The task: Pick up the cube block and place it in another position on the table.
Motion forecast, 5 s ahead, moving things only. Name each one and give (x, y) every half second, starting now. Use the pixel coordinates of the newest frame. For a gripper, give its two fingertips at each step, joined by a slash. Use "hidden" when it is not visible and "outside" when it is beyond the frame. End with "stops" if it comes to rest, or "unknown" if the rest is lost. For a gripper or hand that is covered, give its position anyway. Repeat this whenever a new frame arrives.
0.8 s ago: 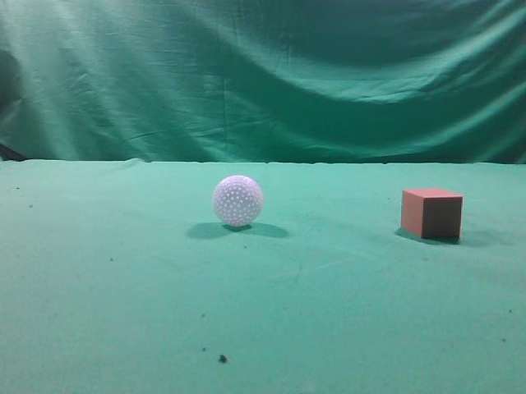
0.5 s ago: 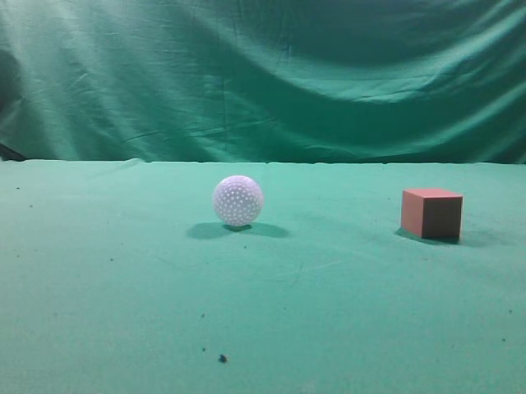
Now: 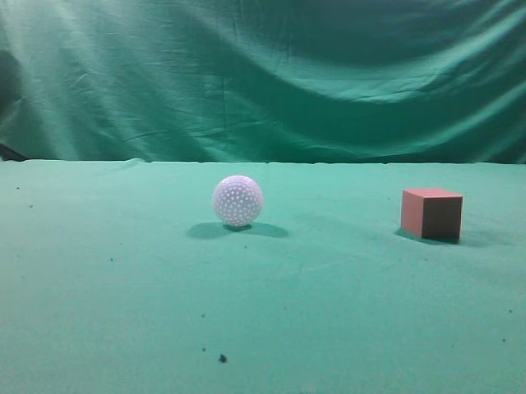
red cube block: (431, 213) (431, 213) (431, 213) (429, 211) (426, 209) (422, 206) (401, 150) (388, 158) (386, 179) stops
black robot gripper: outside outside outside outside outside (396, 200)/(440, 195) (381, 146)/(417, 143) (369, 152)/(408, 151) outside outside outside

